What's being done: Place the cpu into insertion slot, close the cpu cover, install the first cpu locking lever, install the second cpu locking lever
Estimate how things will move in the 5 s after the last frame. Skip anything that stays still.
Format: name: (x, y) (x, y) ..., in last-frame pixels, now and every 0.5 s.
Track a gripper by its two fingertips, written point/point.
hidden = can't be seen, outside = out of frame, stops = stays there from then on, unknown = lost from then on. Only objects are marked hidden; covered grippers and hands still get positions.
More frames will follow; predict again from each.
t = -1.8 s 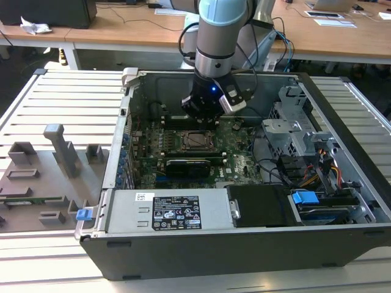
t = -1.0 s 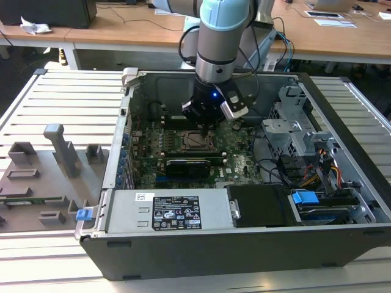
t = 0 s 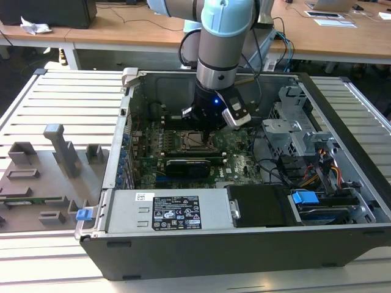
gripper: (205, 140)/(205, 140) (206, 138)/(205, 138) (206, 136)/(206, 136) (206, 134)/(206, 134) (206, 133)/(206, 133) (207, 132)/(206, 132) stops

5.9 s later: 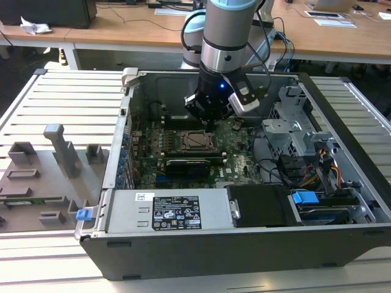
gripper: (209, 131)/(209, 131) (209, 134)/(209, 134) (210, 139)/(210, 139) (211, 142)/(210, 142) (211, 143)/(211, 143) (211, 146)/(210, 146) (210, 147)/(210, 147) (210, 146)/(210, 146) (207, 145)/(207, 145) (199, 147)/(199, 147) (191, 149)/(191, 149)

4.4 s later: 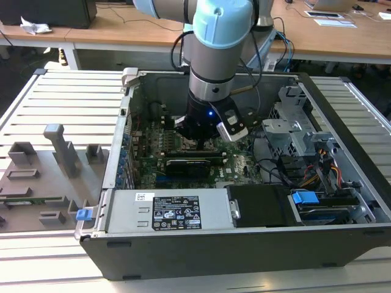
gripper: (201, 147)/(201, 147) (193, 149)/(193, 149) (188, 150)/(187, 150) (183, 151)/(182, 151) (178, 152)/(178, 152) (177, 150)/(177, 150) (177, 149)/(177, 149) (177, 147)/(177, 147) (178, 144)/(177, 144) stops

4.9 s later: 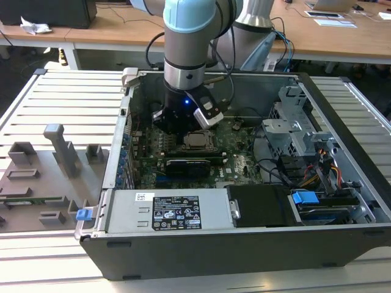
gripper: (180, 143)/(180, 143) (189, 143)/(189, 143) (199, 143)/(199, 143) (210, 143)/(210, 143) (219, 143)/(218, 143) (221, 142)/(221, 142) (222, 139)/(222, 139) (223, 136)/(223, 136) (224, 132)/(223, 132) (224, 128)/(224, 128) (224, 128)/(224, 128)

